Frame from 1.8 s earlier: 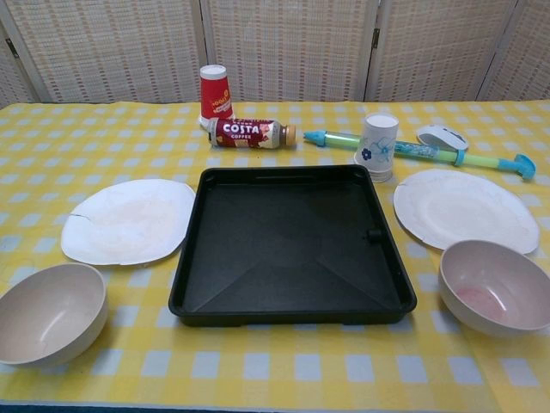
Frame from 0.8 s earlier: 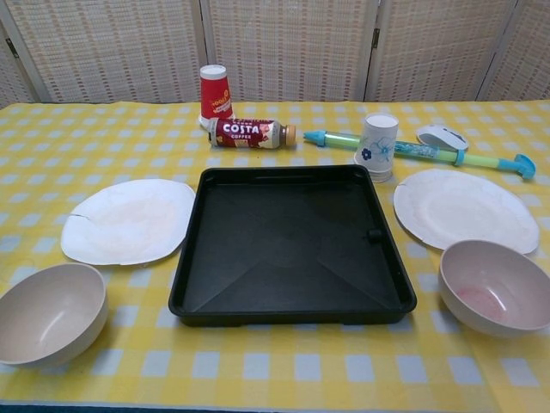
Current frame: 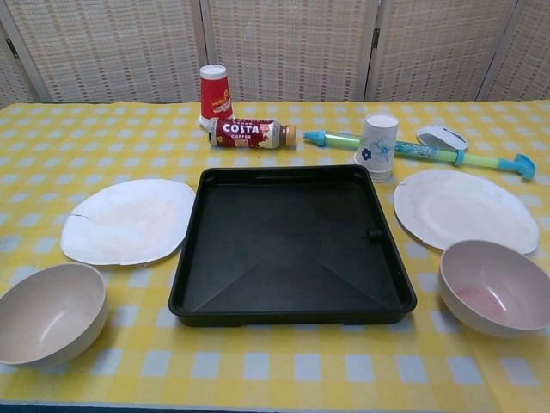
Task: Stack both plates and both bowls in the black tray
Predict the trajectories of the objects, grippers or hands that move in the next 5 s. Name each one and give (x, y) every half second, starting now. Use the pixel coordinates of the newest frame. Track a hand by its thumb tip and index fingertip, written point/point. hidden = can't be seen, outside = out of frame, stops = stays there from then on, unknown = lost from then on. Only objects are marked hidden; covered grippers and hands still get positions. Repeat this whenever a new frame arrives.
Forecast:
white paper plate: (466, 213) (466, 213) (466, 213) (466, 213) (465, 211) (468, 203) (476, 179) (430, 151) (334, 187) (298, 208) (282, 220)
right robot hand: outside (548, 254)/(547, 226) (548, 256)/(533, 230) (535, 265)/(509, 244) (524, 259)/(501, 242) (516, 237)/(503, 223) (519, 188)/(523, 178) (484, 161)/(487, 152) (381, 193)/(379, 182) (339, 216)/(329, 201) (319, 232)/(290, 195)

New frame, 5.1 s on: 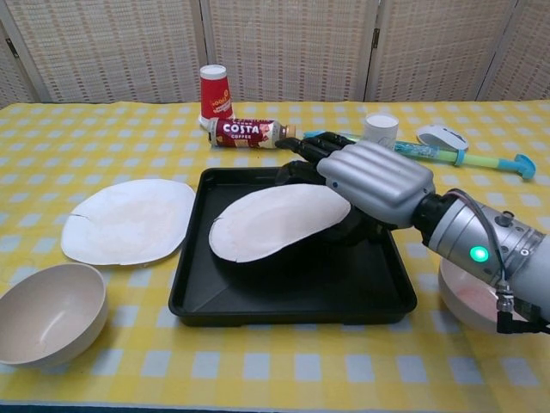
white paper plate: (280, 222) (281, 232) stops
left robot hand: outside outside outside outside outside (7, 247)/(16, 221) (47, 263)/(59, 237) (75, 265)/(87, 242) (74, 276)/(103, 250) (85, 275)/(109, 250) (103, 265)/(110, 247)
right robot hand: (316, 235)/(280, 188) (345, 261)/(290, 182) (469, 252)/(419, 152) outside outside outside outside outside outside outside outside

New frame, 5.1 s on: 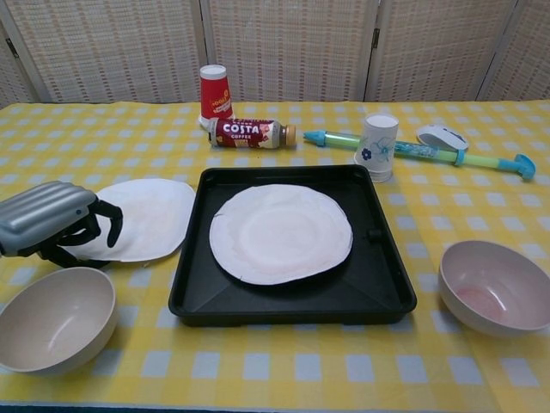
white paper plate with torn rim: (129, 220) (131, 216) (127, 206) (131, 175) (190, 186) (245, 195) (279, 201) (299, 211) (300, 219) (281, 230) (271, 231)
left robot hand: (108, 262)/(110, 246) (116, 250)/(115, 244) (116, 234)/(114, 228) (114, 201)/(110, 194) (164, 216)/(162, 210) (222, 228)/(219, 221) (261, 227)/(260, 220) (287, 241)/(297, 232) (288, 253)/(312, 228) (255, 261)/(290, 211) (224, 255)/(266, 183)

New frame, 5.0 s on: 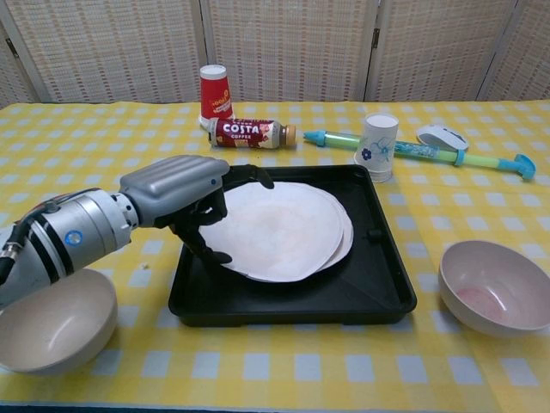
bowl with pink stain: (498, 288) (498, 288) (498, 288) (498, 288) (498, 288) (498, 288) (498, 288) (501, 284) (503, 279) (497, 237) (404, 186)
left robot hand: (230, 259)/(272, 188) (138, 204)/(182, 114) outside outside outside outside outside outside outside outside outside
right robot hand: outside outside outside outside (548, 299)/(537, 255) (548, 310)/(548, 261) outside (548, 326)/(547, 316) (548, 319)/(547, 310) (544, 275)/(543, 266) (443, 216)/(441, 208)

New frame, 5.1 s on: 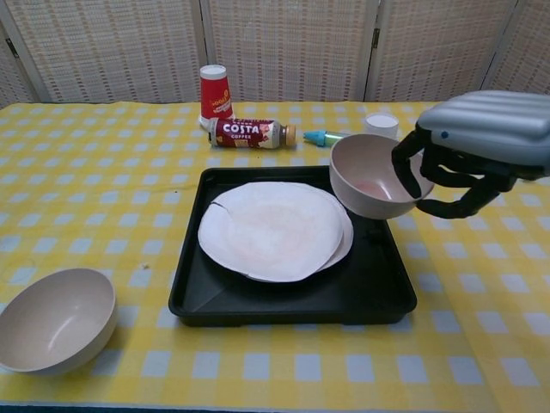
bowl with pink stain: (382, 176) (282, 198) (264, 207) stops
left robot hand: outside outside outside outside outside outside (0, 347)/(3, 301) (0, 376)/(8, 342) (0, 382)/(13, 346) (3, 385)/(14, 357) (18, 385)/(23, 372)
right robot hand: (418, 204)/(416, 196) (310, 217)/(305, 208) (300, 215)/(279, 197) (387, 188)/(340, 133) outside outside outside outside outside outside outside

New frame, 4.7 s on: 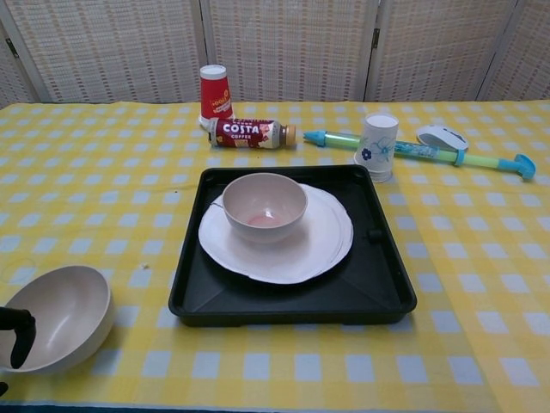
beige bowl: (51, 319) (53, 322) (57, 320) (81, 321) (98, 291) (148, 228) (218, 181) (255, 177) (263, 189) (262, 203) (262, 204)
left robot hand: (6, 386)/(15, 367) (25, 384)/(28, 375) (31, 380)/(39, 367) (39, 370)/(44, 359) (48, 338)/(48, 331) (101, 269)/(102, 262) (176, 210)/(178, 203) (218, 200)/(220, 194) (232, 211)/(240, 199) (239, 225)/(266, 199) outside

